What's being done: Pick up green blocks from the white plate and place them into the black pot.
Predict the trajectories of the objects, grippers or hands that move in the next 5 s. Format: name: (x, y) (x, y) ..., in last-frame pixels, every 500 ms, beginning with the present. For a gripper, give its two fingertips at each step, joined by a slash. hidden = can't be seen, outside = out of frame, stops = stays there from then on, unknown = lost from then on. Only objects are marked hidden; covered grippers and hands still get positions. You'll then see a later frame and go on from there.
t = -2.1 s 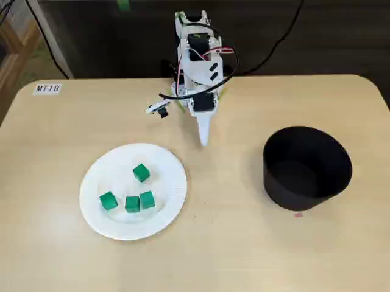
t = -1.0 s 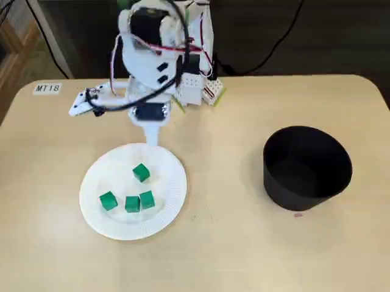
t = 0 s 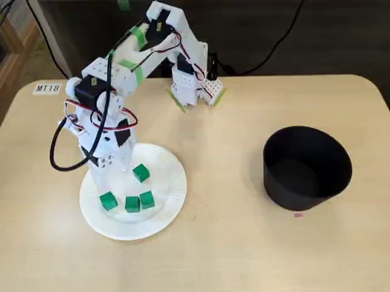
green block: (108, 201) (108, 201) (108, 201) (102, 203) (148, 193) (231, 174) (314, 156) (312, 181) (311, 172) stops
gripper: (122, 172)/(104, 185) (117, 182)/(95, 196) (116, 191)/(96, 204) (113, 202)/(104, 208) (133, 195)/(125, 202) (314, 129)/(325, 131) (313, 156)/(323, 158) (289, 161)/(290, 161) (184, 145)/(184, 145) (153, 144)/(140, 155) (151, 153)/(129, 173)

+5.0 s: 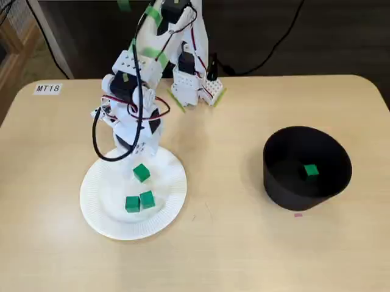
green block: (141, 173) (141, 173) (133, 174) (238, 144) (299, 147) (300, 175) (294, 171) (291, 163) stops
gripper: (151, 153)/(129, 173) (149, 164)/(131, 180) (144, 174)/(137, 179) (218, 157)/(216, 159) (307, 150)/(314, 150) (303, 156)/(323, 159) (255, 155)/(256, 155) (153, 155)/(153, 155) (134, 163)/(134, 163) (136, 169)/(135, 184) (137, 179)/(132, 210)

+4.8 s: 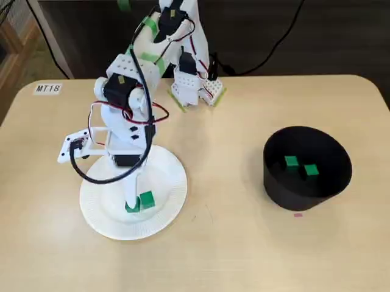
green block: (133, 204) (133, 204) (132, 202) (127, 202) (234, 186) (299, 158) (309, 170) (310, 186) stops
gripper: (136, 173)/(131, 205) (139, 184)/(133, 216) (136, 191)/(130, 214) (128, 196)/(125, 205) (202, 197)/(205, 205) (307, 155)/(317, 160) (305, 155)/(315, 161) (271, 154)/(273, 156) (165, 163)/(165, 163) (143, 176)/(143, 176) (152, 184)/(160, 202)

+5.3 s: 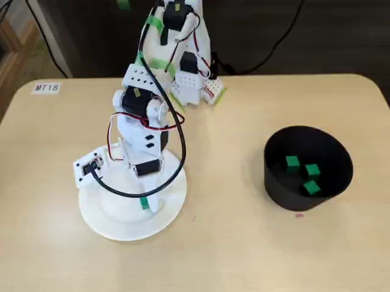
green block: (311, 188) (311, 188) (311, 188) (311, 188) (311, 188) (311, 188) (303, 188) (296, 188) stops
green block: (147, 200) (144, 199) (141, 197) (166, 191) (231, 177) (296, 163) (310, 172) (310, 181) stops
gripper: (145, 184)/(154, 210) (144, 190)/(151, 212) (139, 193)/(141, 201) (161, 193)/(162, 200) (323, 142)/(332, 141) (308, 164)/(316, 165) (294, 157)/(304, 155) (227, 108)/(227, 108) (211, 125)/(211, 125) (203, 145)/(203, 145) (203, 145)/(203, 145)

